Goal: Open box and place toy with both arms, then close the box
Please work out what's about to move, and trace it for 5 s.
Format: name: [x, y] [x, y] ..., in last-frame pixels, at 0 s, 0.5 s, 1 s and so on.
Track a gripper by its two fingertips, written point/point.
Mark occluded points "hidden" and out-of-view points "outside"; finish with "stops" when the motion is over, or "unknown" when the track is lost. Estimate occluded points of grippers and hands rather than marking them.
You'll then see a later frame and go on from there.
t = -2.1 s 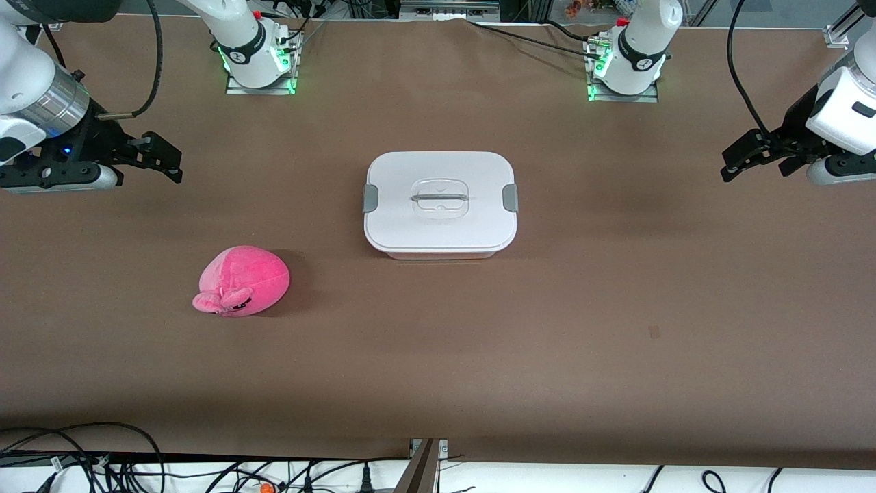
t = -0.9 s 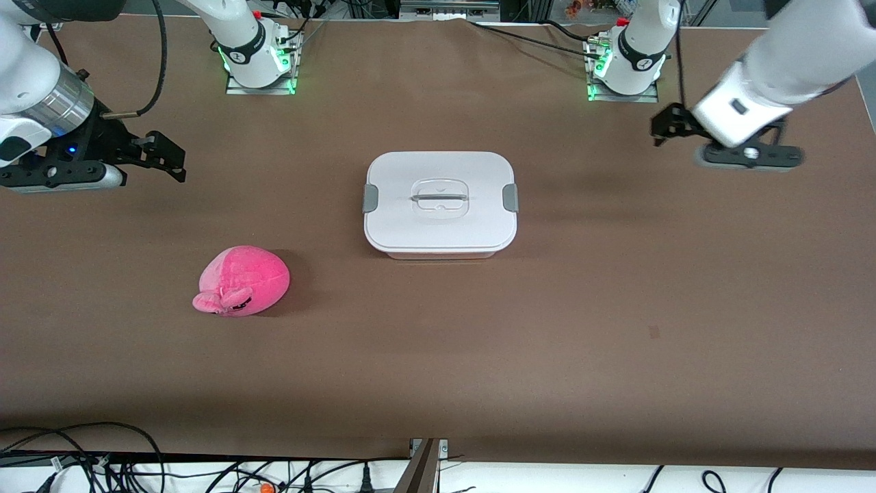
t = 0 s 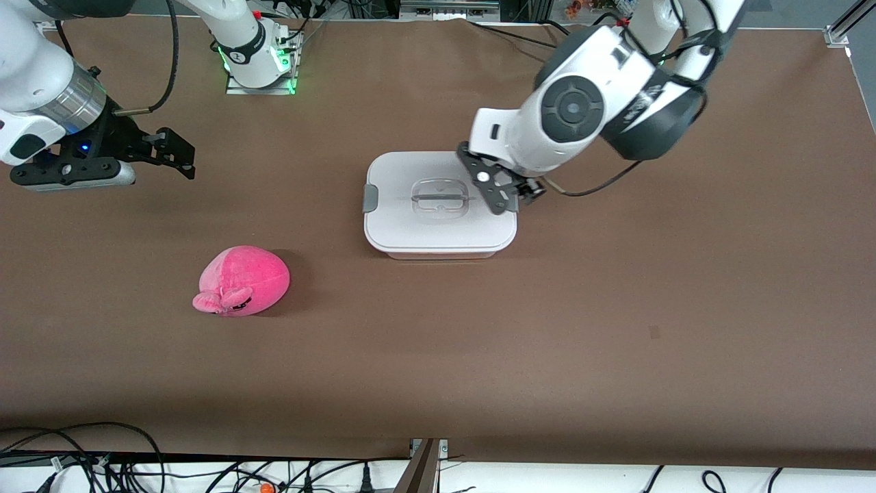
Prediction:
white box lid with handle: [439, 201] [439, 201] [439, 201] [439, 201] [442, 195] [516, 179] [641, 184] [691, 195] stops
left gripper: [192, 178]/[193, 152] [196, 176]/[197, 150] [197, 175]/[198, 149] [197, 175]/[197, 149] [196, 175]/[197, 149] [202, 192]/[204, 169] [222, 232]/[226, 214] [238, 260]/[242, 244] [246, 275]/[250, 258] [241, 282]/[246, 265] [254, 272]/[256, 250]
right gripper: [527, 203]/[532, 188] [478, 221]/[480, 203] [452, 223]/[452, 205] [449, 215]/[448, 202] [449, 203]/[448, 192] [514, 183]/[515, 173] [635, 189]/[635, 180] [688, 201]/[685, 193] stops

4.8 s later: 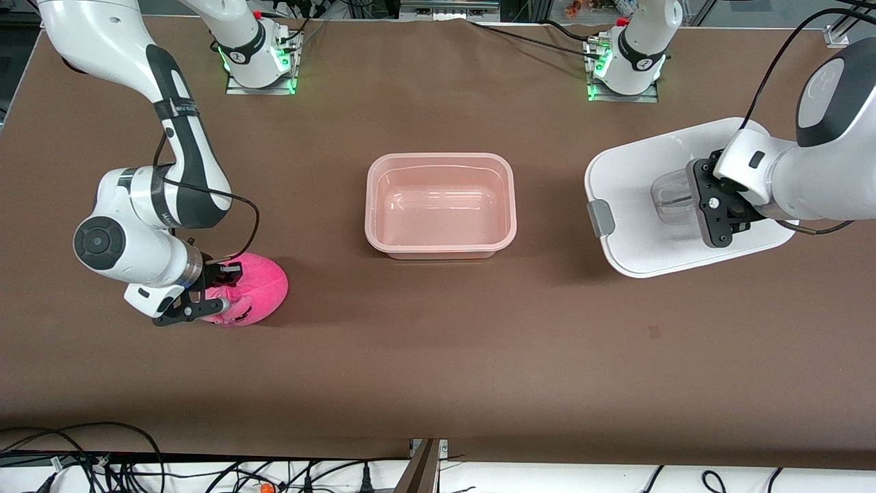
white box lid with handle: [690, 197] [689, 197] [688, 197] [688, 198] [687, 198] [686, 199] [686, 199] [685, 199] [673, 198] [610, 197] [543, 202]
pink plush toy: [242, 289] [288, 252] [343, 219] [378, 208] [399, 209] [420, 210] [438, 211] [453, 212] [453, 212] [453, 212] hidden
left gripper: [235, 285]/[241, 267] [288, 248]/[283, 219] [361, 224]/[334, 202] [405, 219]/[372, 204] [425, 219]/[398, 206] [446, 219]/[424, 208] [465, 223]/[435, 222] [467, 229]/[427, 239] [350, 231]/[348, 203] [241, 216]/[243, 191] [216, 199]/[216, 173]
right gripper: [687, 203]/[684, 194] [686, 203]/[683, 194] [686, 203]/[683, 194] [685, 203]/[682, 195] [684, 204]/[681, 195] [683, 204]/[680, 196] [683, 204]/[680, 196] [683, 204]/[680, 196] [671, 204]/[669, 195] [610, 203]/[608, 194] [542, 210]/[542, 200]

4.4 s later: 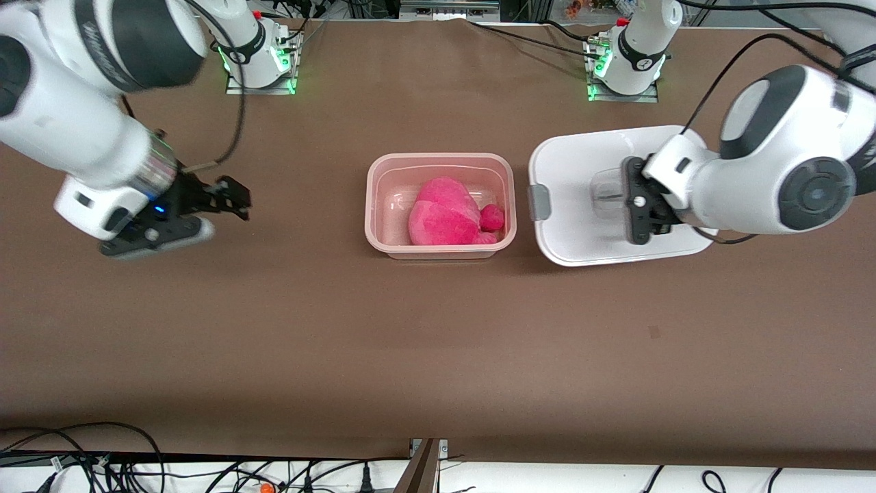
white box lid with handle: [623, 196] [556, 201] [490, 206] [437, 209] [438, 205] stops
left gripper: [246, 219]/[248, 194] [221, 202]/[221, 176] [195, 185]/[195, 158] [176, 172]/[174, 144] stops
right gripper: [623, 201]/[621, 193] [555, 209]/[555, 199] [488, 216]/[489, 205] [434, 221]/[437, 209] [437, 218]/[438, 206] [439, 215]/[439, 203] [439, 215]/[439, 203] [441, 215]/[441, 201] [546, 217]/[557, 200] [651, 220]/[672, 199] [785, 219]/[811, 192]

